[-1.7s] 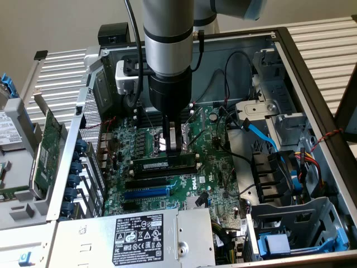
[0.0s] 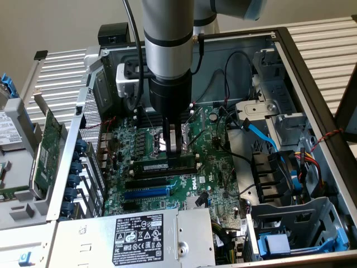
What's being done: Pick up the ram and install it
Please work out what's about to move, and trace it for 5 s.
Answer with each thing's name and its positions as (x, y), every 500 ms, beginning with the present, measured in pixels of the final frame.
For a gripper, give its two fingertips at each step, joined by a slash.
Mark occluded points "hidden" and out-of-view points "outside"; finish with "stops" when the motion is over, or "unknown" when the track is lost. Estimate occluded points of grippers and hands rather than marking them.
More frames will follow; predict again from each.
robot gripper: (173, 167)/(173, 164) (173, 166)/(173, 162) (173, 165)/(173, 161) (173, 164)/(173, 159) (173, 163)/(172, 157) (173, 161)/(172, 155) (173, 159)/(172, 153) (172, 158)/(172, 153) (172, 156)/(172, 154) (169, 155)/(169, 153) (166, 155)/(166, 152)

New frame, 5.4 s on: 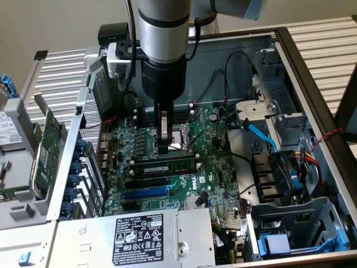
robot gripper: (163, 154)/(163, 152) (164, 155)/(164, 153) (164, 156)/(164, 154) (164, 157)/(164, 155) (165, 158)/(165, 156) (165, 158)/(165, 156) (165, 159)/(165, 157) (165, 159)/(165, 157) (165, 160)/(165, 157) stops

